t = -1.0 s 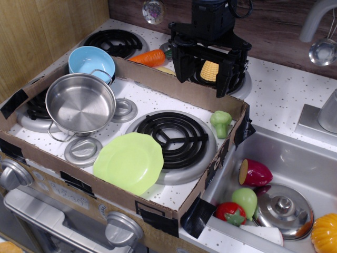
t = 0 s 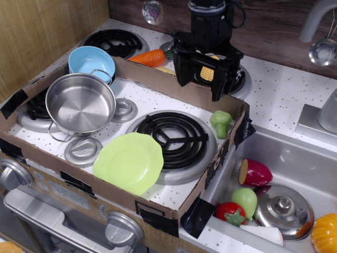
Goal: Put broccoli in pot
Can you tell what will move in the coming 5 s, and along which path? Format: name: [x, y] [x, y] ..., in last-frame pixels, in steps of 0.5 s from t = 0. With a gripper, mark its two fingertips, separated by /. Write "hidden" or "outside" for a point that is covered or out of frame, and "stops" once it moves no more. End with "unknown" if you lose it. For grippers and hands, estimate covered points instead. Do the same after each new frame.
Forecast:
green toy broccoli: [221, 123] [221, 123] [221, 123] [221, 123] [220, 123] [218, 121] [216, 122] [203, 101] [169, 97] [117, 70] [76, 60]
black robot gripper: [183, 85]/[216, 101] [190, 95]/[222, 112] [194, 103]/[227, 121] [195, 111]/[225, 128] [197, 116]/[224, 132] [202, 116]/[225, 130] [203, 119]/[223, 132] [189, 99]/[211, 111] [154, 93]/[177, 105] [104, 67]/[126, 78] [64, 57]/[84, 67]

